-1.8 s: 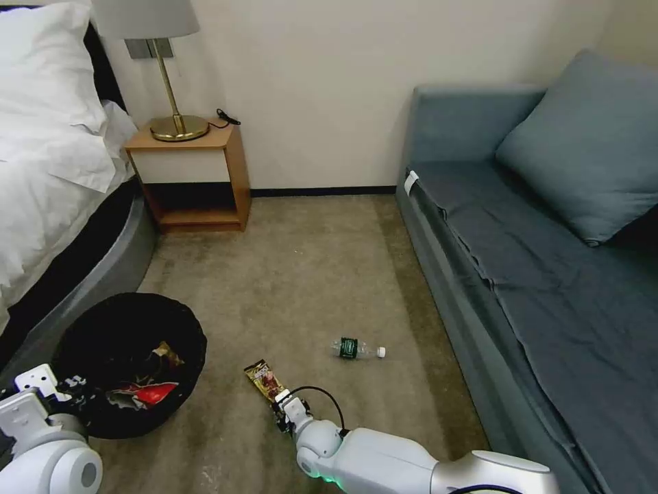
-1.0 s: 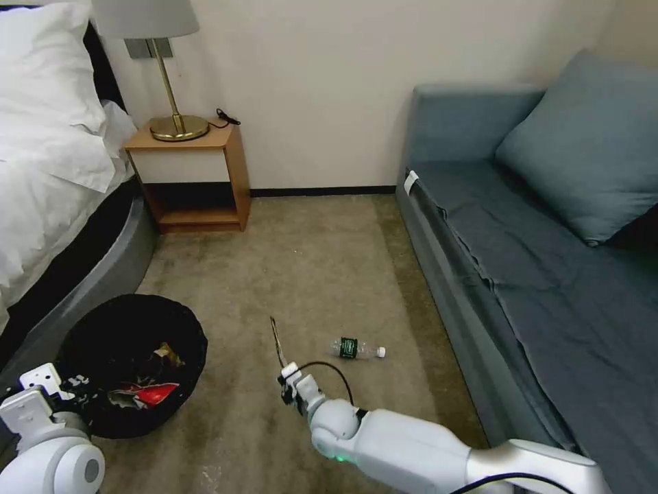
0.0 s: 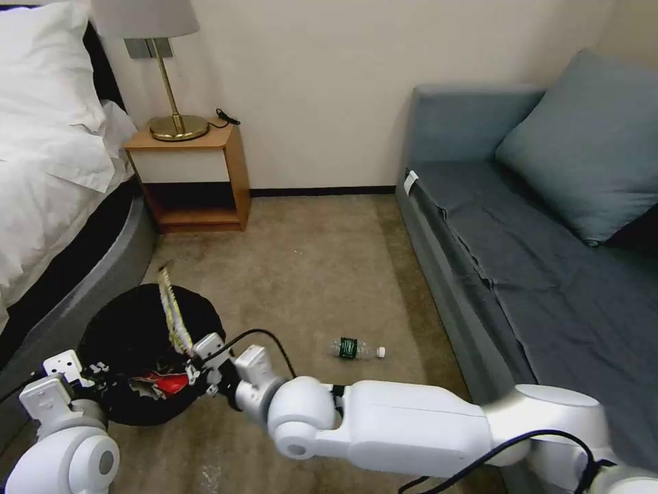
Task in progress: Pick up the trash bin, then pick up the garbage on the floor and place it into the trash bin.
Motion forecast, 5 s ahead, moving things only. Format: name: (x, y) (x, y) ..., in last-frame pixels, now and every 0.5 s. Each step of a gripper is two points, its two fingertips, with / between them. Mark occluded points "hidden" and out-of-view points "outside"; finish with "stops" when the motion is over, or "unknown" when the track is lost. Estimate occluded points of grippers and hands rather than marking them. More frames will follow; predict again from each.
brown and yellow snack wrapper: (176, 313) (168, 345) (166, 365) (167, 370) (167, 371) (167, 371) (167, 372) (169, 373) (169, 374) (167, 378) (164, 379)
clear plastic bottle with green label: (358, 349) (358, 349) hidden hidden hidden (358, 356) (360, 380) (361, 392) (362, 388) (370, 373) (374, 382)
robot's right gripper: (179, 357)/(178, 357) (186, 362)/(178, 370) (197, 300)/(162, 323) (327, 199)/(280, 214) (417, 227)/(364, 240) (408, 242)/(357, 257) (403, 241)/(353, 256) (375, 252)/(334, 277) (349, 349)/(341, 387) (368, 356)/(365, 390) (363, 362)/(360, 395)

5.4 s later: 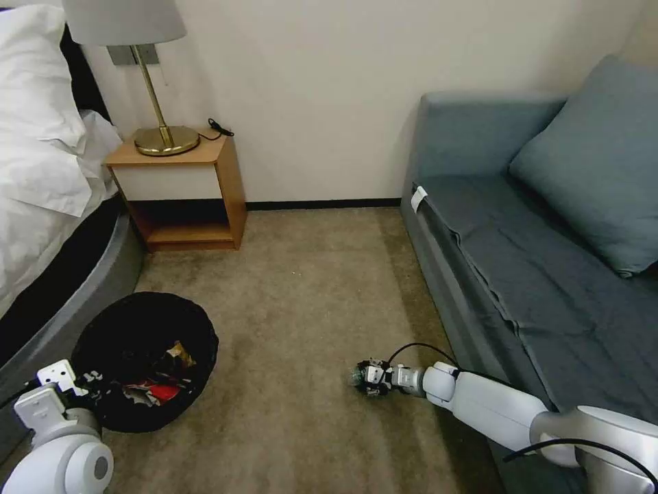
trash bin with black liner: (143, 362) (143, 361) (156, 352) (162, 350) (167, 349) (177, 355) (190, 366) (198, 382) stops
brown and yellow snack wrapper: (164, 379) (164, 377) (178, 367) hidden hidden hidden hidden hidden hidden hidden hidden
clear plastic bottle with green label: (373, 379) (355, 322) (252, 238) (213, 271) (174, 304) (173, 335) (196, 366) (210, 391) (213, 394) (213, 389) (213, 388)
robot's left gripper: (84, 371)/(86, 370) (84, 370)/(86, 369) (98, 359)/(100, 358) (111, 355)/(113, 355) (113, 355)/(115, 354) (113, 354)/(115, 353) (147, 361)/(149, 360) (152, 392)/(154, 391) (153, 398)/(157, 395) (123, 385)/(152, 370) (94, 329)/(148, 314)
robot's right gripper: (359, 366)/(357, 386) (336, 303)/(331, 316) (229, 226)/(215, 240) (129, 306)/(118, 316) (152, 307)/(135, 324) (168, 306)/(132, 349) (204, 217)/(153, 253) (278, 230)/(236, 261) (284, 239)/(243, 270) (287, 245)/(246, 274) (330, 210)/(285, 228)

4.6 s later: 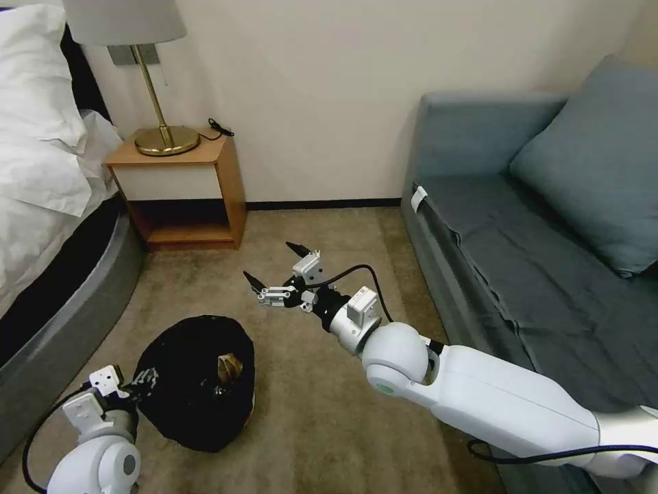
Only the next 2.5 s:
robot's left gripper: (116, 383)/(151, 365) (95, 319)/(151, 306) (106, 305)/(164, 296) (130, 300)/(186, 296) (143, 302)/(198, 299) (142, 304)/(196, 301)
robot's right gripper: (287, 245)/(246, 275) (359, 191)/(312, 204) (481, 210)/(424, 213) (507, 255)/(446, 255) (503, 283)/(443, 282) (500, 289)/(441, 286)

